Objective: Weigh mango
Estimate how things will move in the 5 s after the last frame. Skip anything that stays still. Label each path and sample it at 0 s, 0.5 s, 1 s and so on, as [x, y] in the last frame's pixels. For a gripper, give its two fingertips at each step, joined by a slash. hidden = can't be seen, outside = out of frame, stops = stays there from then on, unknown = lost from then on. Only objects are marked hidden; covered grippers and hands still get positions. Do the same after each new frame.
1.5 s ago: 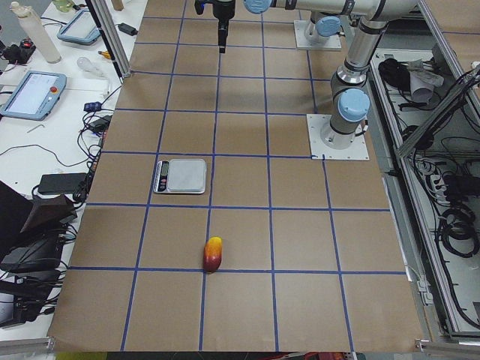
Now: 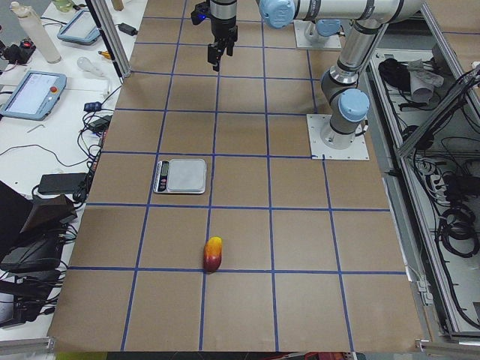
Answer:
red and yellow mango: [213, 254] [213, 254] [213, 254] [213, 254] [213, 254] [213, 254] [213, 254] [213, 254] [212, 253] [206, 249] [201, 244]
robot's left gripper: [217, 72]/[229, 57] [220, 109]/[238, 94] [215, 149]/[239, 137] [200, 196]/[228, 188] [199, 236]/[226, 232] [200, 250]/[226, 250] [202, 256]/[227, 256] [202, 258]/[226, 259] [203, 258]/[227, 258] [205, 260]/[222, 261] [202, 259]/[218, 260]

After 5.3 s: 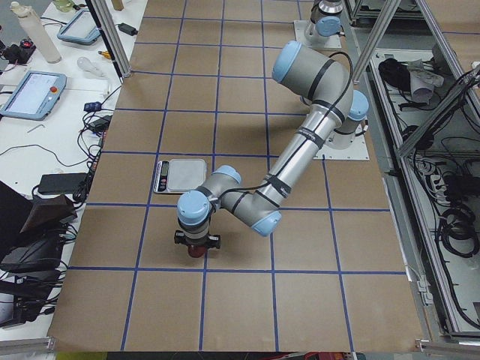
red and yellow mango: [197, 241] [184, 207] [175, 182] [177, 175] [179, 170] stops
robot's left gripper: [191, 246]/[207, 247] [176, 213]/[191, 215] [167, 183]/[182, 183] [172, 176]/[186, 176] [174, 178]/[188, 178] [175, 179]/[189, 179] [170, 173]/[192, 172] [181, 150]/[206, 148] [204, 120]/[230, 115] [215, 106]/[237, 94] [215, 77]/[230, 63]

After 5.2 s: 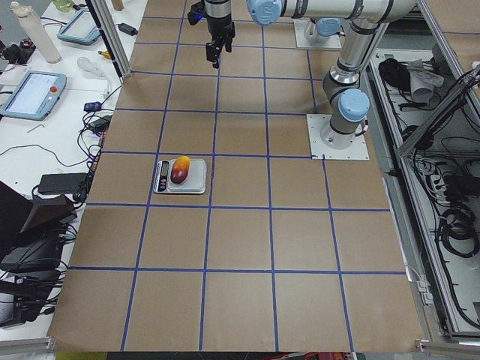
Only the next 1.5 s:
robot's left gripper: [217, 69]/[228, 54] [225, 54]/[229, 39] [220, 51]/[223, 36] [220, 51]/[223, 36]

